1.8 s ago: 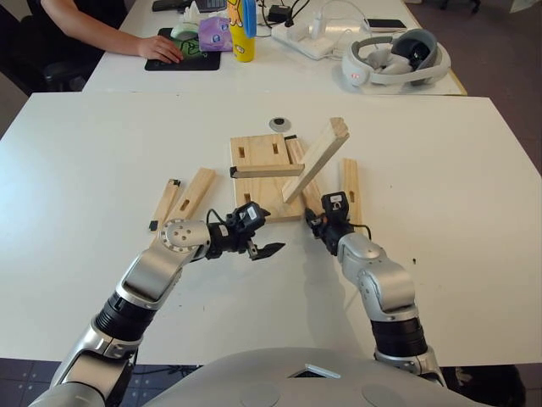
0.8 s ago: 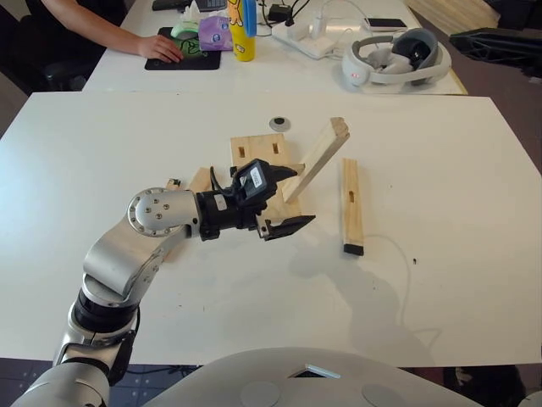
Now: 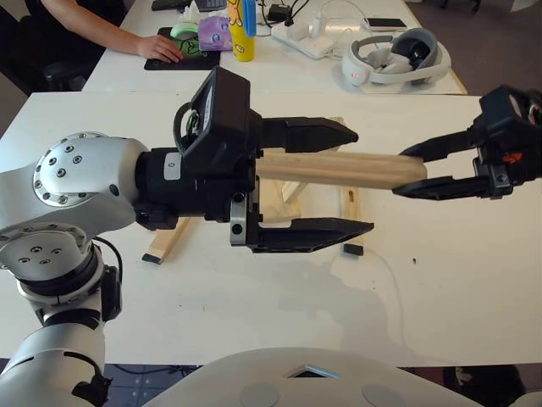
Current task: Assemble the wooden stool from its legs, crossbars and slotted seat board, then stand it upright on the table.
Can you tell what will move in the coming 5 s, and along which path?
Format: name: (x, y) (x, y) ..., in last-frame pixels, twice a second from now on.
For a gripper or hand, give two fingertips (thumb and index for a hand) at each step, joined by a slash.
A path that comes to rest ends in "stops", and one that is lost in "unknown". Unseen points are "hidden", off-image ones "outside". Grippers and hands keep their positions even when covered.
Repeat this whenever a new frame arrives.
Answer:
wooden stool leg: (326, 168) (326, 226) (330, 217) (329, 212) (329, 206) (330, 203) (332, 200) stops
left gripper: (358, 137)/(374, 226) (296, 194)/(302, 245) (313, 208)/(323, 242) (311, 206)/(320, 240) (308, 203)/(317, 237) (309, 200)/(318, 231) (311, 197)/(320, 225) (317, 198)/(324, 220) stops
right gripper: (392, 192)/(399, 154) (394, 231)/(387, 200) (387, 218)/(380, 188) (381, 211)/(372, 179) (375, 203)/(363, 170) (379, 198)/(368, 167) (383, 193)/(372, 164) (381, 193)/(372, 164) stops

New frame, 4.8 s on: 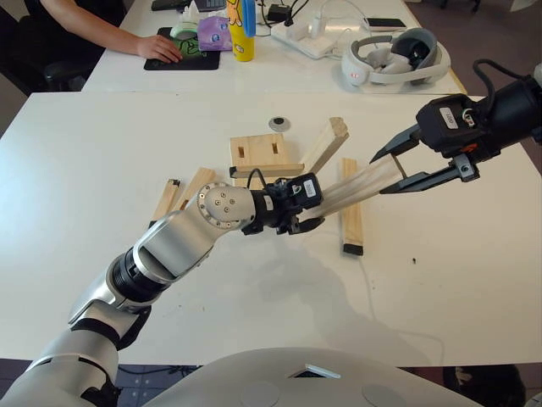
wooden stool leg: (331, 197) (329, 195) (380, 158) (412, 126) (375, 124) (364, 150) (351, 157) (337, 157) (290, 131) (147, 72) (145, 95)
left gripper: (319, 195)/(325, 219) (320, 197)/(325, 216) (346, 162)/(360, 191) (359, 134)/(380, 169) (325, 135)/(343, 167) (322, 164)/(339, 194) (318, 174)/(337, 203) (318, 174)/(336, 202) (283, 155)/(304, 184) (155, 78)/(173, 102) (156, 108)/(175, 123)
right gripper: (379, 192)/(369, 164) (377, 192)/(367, 162) (412, 191)/(411, 161) (435, 187)/(440, 159) (411, 171)/(412, 152) (402, 154)/(401, 135) (374, 156)/(375, 145) (351, 167)/(353, 159) (366, 195)/(368, 191) (301, 234)/(303, 231) (294, 226)/(296, 223)

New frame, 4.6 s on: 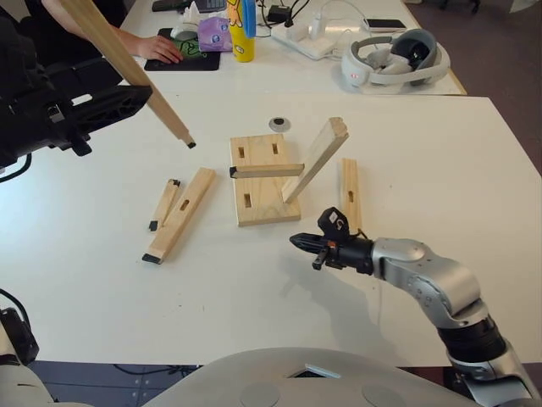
wooden stool leg: (124, 63) (148, 100) (172, 130) (198, 142) (224, 155) (227, 162) stops
wooden stool leg: (316, 160) (319, 154) (322, 149) (323, 146) stops
wooden crossbar: (268, 171) (271, 167) (274, 164) (277, 162) stops
left gripper: (135, 66)/(152, 89) (159, 114)/(179, 128) (182, 149)/(203, 158) (204, 157)/(223, 169) (225, 166)/(244, 179) (227, 170)/(246, 184) (226, 169)/(245, 183) (229, 168)/(247, 182) stops
right gripper: (290, 240)/(291, 237) (294, 224)/(296, 221) (293, 212)/(296, 209) (282, 208)/(285, 205) (271, 204)/(273, 200) (265, 204)/(268, 201) (264, 204)/(267, 201) stops

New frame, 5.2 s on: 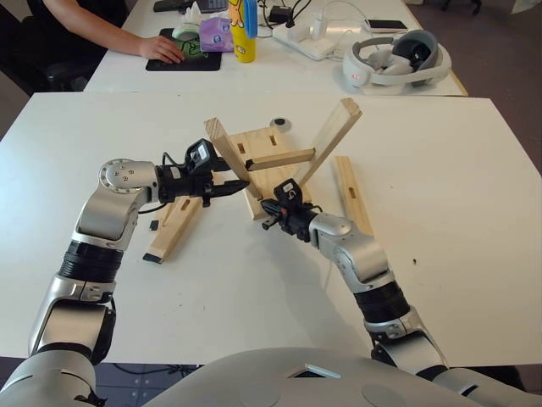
slotted wooden seat board: (268, 172) (271, 171) (272, 170) (273, 170) (274, 168) (275, 168) (275, 169) (274, 168) (274, 166) stops
wooden stool leg: (233, 159) (240, 159) (243, 158) (243, 157) (244, 154) (246, 153) (246, 156) (244, 155) (245, 153) stops
left gripper: (234, 165)/(250, 182) (239, 164)/(254, 182) (241, 163)/(256, 181) (242, 162)/(257, 180) (244, 159)/(258, 178) (246, 157)/(258, 177) (245, 164)/(257, 184) (236, 177)/(250, 200) (227, 193)/(246, 211) (228, 199)/(247, 209) (246, 195)/(251, 198)
right gripper: (260, 204)/(263, 201) (261, 200)/(264, 197) (257, 162)/(260, 158) (261, 134)/(266, 130) (272, 171)/(277, 168) (273, 193)/(277, 190) (271, 197)/(275, 194) (274, 195)/(278, 192) (286, 188)/(291, 185) (323, 188)/(328, 185) (312, 191)/(316, 188)

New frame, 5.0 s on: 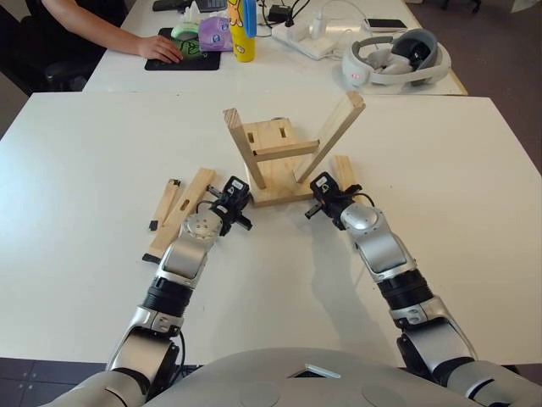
slotted wooden seat board: (276, 162) (278, 170) (281, 177) (279, 178) stops
wooden stool leg: (246, 148) (240, 154) (240, 161) (240, 163) stops
wooden stool leg: (330, 137) (329, 151) (332, 163) (333, 164) (333, 164) (331, 164) (330, 164) (329, 164) (327, 166) (324, 167) (329, 166)
wooden crossbar: (285, 151) (283, 162) (284, 170) (284, 172) stops
left gripper: (246, 194)/(252, 198) (243, 200)/(248, 203) (243, 206)/(248, 209) (233, 215)/(237, 218) (209, 198)/(214, 201) (168, 67)/(175, 70) (230, 53)/(235, 58) (259, 87)/(263, 92) (262, 92)/(267, 96) (263, 87)/(268, 92) (216, 116)/(221, 118)
right gripper: (312, 190)/(316, 187) (310, 202)/(314, 199) (311, 211)/(315, 209) (322, 191)/(326, 187) (276, 207)/(279, 203) (279, 201)/(283, 199) (276, 199)/(280, 196) (274, 198)/(278, 196) (273, 200)/(277, 197) (272, 201)/(276, 198) (324, 193)/(328, 191)
human hand on the left: (173, 43)/(184, 58) (173, 43)/(184, 58) (173, 43)/(184, 58) (172, 43)/(182, 58) (172, 43)/(182, 58) (171, 45)/(182, 59) (170, 46)/(181, 60) (167, 47)/(178, 62) (169, 53)/(180, 67) (172, 59)/(182, 72) (166, 49)/(175, 52)

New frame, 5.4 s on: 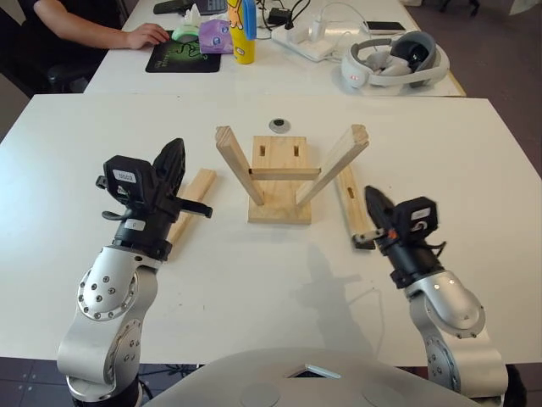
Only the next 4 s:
wooden stool leg: (240, 165) (241, 165) (241, 164) (236, 163) (235, 163) (234, 163) (232, 163) (228, 161) (224, 158)
wooden stool leg: (333, 165) (334, 165) (333, 163) (328, 164) (327, 165) (326, 165) (324, 165) (320, 168) (315, 170)
wooden crossbar: (285, 174) (285, 173) (285, 172) (280, 172) (279, 172) (279, 172) (277, 173) (273, 173) (269, 172)
left gripper: (178, 138)/(183, 140) (209, 133)/(214, 135) (175, 138)/(181, 138) (192, 173)/(198, 174) (218, 199)/(222, 201) (229, 212)/(233, 215) (222, 214)/(226, 217) (232, 210)/(236, 214) (229, 206)/(233, 209)
right gripper: (365, 187)/(370, 186) (369, 135)/(374, 133) (387, 140)/(393, 139) (363, 164)/(369, 163) (332, 191)/(337, 189) (311, 208)/(315, 205) (306, 210)/(310, 208) (302, 213)/(306, 210) (299, 215)/(303, 212)
human hand on the left: (162, 41)/(169, 36) (107, 46)/(115, 51) (89, 48)/(98, 57) (55, 50)/(65, 60) (39, 51)/(48, 61) (58, 38)/(66, 47) (121, 3)/(126, 13) (158, 1)/(165, 2) (159, 3)/(166, 4)
human hand on the right: outside outside (89, 9)/(102, 12) (79, 20)/(91, 24) (63, 21)/(76, 28) (53, 20)/(67, 29) outside outside outside

